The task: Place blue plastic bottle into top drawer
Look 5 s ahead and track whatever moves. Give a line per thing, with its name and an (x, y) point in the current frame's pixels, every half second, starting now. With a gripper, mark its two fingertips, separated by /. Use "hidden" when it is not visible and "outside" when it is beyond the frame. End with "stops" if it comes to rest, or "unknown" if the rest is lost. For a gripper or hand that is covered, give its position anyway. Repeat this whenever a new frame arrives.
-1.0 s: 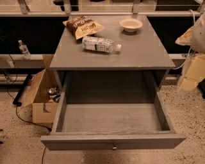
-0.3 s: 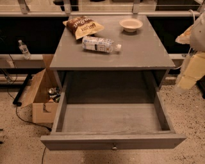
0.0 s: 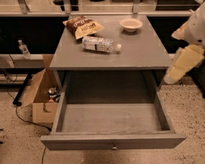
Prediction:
robot gripper: (168, 82)/(167, 75) (149, 67)/(148, 60) (141, 63)/(141, 56) (135, 61)/(136, 54) (125, 56)/(125, 49) (116, 54)/(117, 47) (109, 54)/(110, 45) (104, 53)/(105, 43) (97, 52)/(99, 42) (94, 53)/(98, 42) (95, 52)/(98, 41)

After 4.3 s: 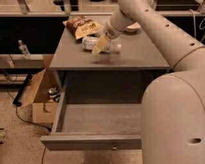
blue-labelled plastic bottle: (101, 45) (100, 44) (100, 44) (101, 45) (105, 56) (104, 62) (98, 77) (93, 90) (92, 97) (92, 100) (93, 101)
robot gripper: (94, 54)/(97, 42) (95, 52)/(98, 41) (95, 50)/(99, 40) (96, 51)/(101, 41) (99, 62)/(103, 51) (98, 67)/(102, 57) (92, 83)/(96, 72) (88, 96)/(91, 86) (87, 102)/(91, 93) (87, 104)/(91, 95) (88, 105)/(92, 96)

